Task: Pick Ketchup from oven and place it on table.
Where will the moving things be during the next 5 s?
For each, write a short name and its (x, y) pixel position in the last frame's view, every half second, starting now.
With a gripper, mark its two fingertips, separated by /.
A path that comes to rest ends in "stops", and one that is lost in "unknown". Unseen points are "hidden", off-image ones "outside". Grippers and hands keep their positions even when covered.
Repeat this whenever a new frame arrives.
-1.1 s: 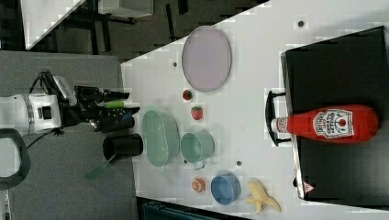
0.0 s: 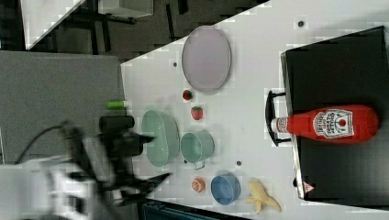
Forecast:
red ketchup bottle: (331, 124) (331, 124) (332, 124) (333, 124) (340, 129) (329, 130) (244, 111) (158, 92) (145, 102) (179, 120) (210, 123)
black robot gripper: (154, 139)/(171, 174) (207, 128)/(219, 163) (260, 117)/(267, 152) (313, 106)/(314, 141) (326, 108)/(321, 141) (317, 109)/(311, 138) (232, 96)/(236, 124) (147, 82)/(161, 111) (136, 95)/(151, 119) (171, 114)/(183, 133) (198, 116)/(207, 134)

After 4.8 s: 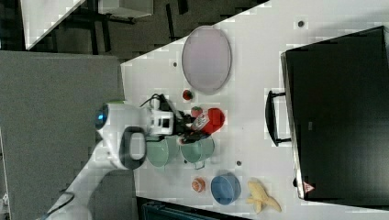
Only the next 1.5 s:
red ketchup bottle: (205, 123) (218, 124) (230, 125) (235, 125)
black robot gripper: (198, 118)/(207, 134) (198, 114)/(207, 132) (198, 110)/(207, 130) (138, 108)/(149, 134)

